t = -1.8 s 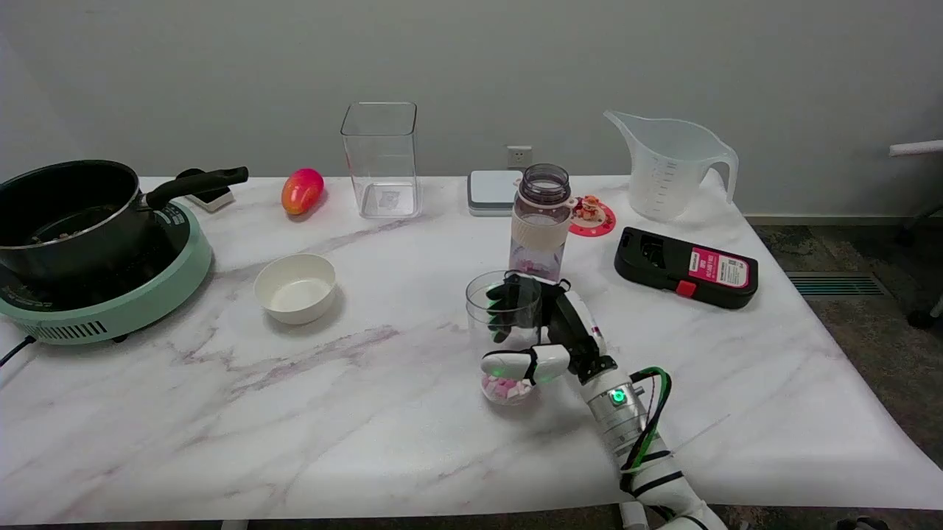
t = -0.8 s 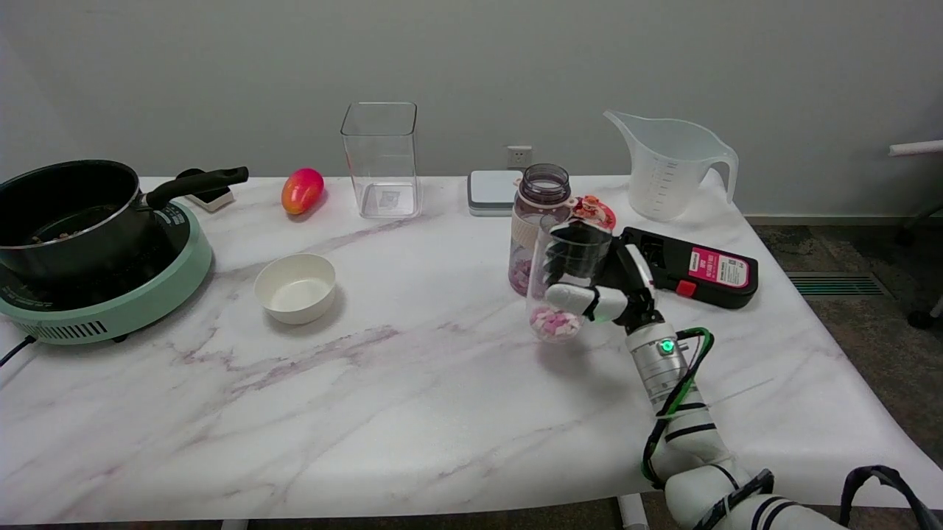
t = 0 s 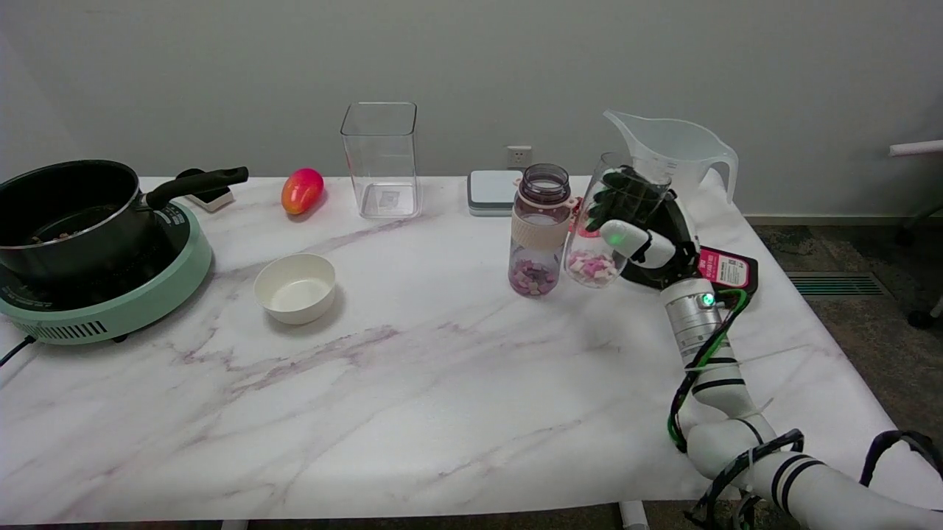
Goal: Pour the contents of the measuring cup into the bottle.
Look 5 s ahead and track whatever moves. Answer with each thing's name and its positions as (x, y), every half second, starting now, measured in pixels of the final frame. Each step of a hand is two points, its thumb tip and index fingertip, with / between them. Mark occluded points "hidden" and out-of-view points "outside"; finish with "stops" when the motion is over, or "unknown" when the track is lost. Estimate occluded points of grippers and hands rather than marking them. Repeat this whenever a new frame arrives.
clear measuring cup: (614, 219) (649, 175) (684, 131) (675, 93) (648, 88) (628, 103) (626, 112) (625, 122) (624, 130) (622, 138) (620, 143)
five-fingered robot hand: (603, 230)/(604, 178) (634, 185)/(637, 131) (666, 141)/(669, 84) (653, 109)/(656, 49) (623, 116)/(626, 47) (606, 138)/(607, 66) (600, 151)/(604, 77) (597, 163)/(602, 86) (597, 177)/(599, 96) (595, 188)/(595, 105) (594, 195)/(590, 112)

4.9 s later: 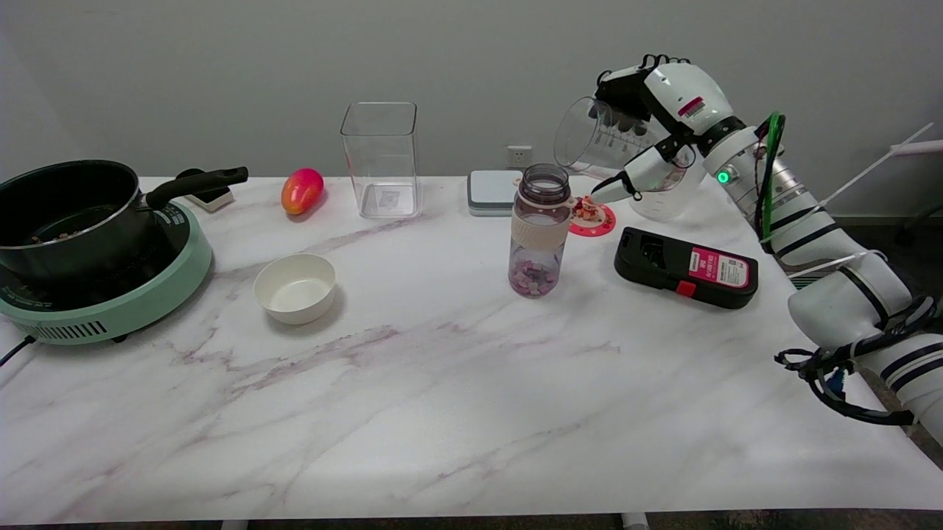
clear measuring cup: (620, 143) (619, 142) (617, 141) (616, 138) (615, 136) (616, 138) (616, 138) (615, 136) (613, 130) (610, 123) (609, 121)
five-fingered robot hand: (594, 196)/(591, 112) (595, 194)/(588, 111) (597, 193)/(585, 110) (596, 191)/(581, 110) (596, 190)/(578, 110) (599, 191)/(577, 112) (601, 192)/(576, 115) (602, 191)/(574, 115) (604, 185)/(573, 109) (605, 179)/(571, 103) (604, 178)/(570, 102)

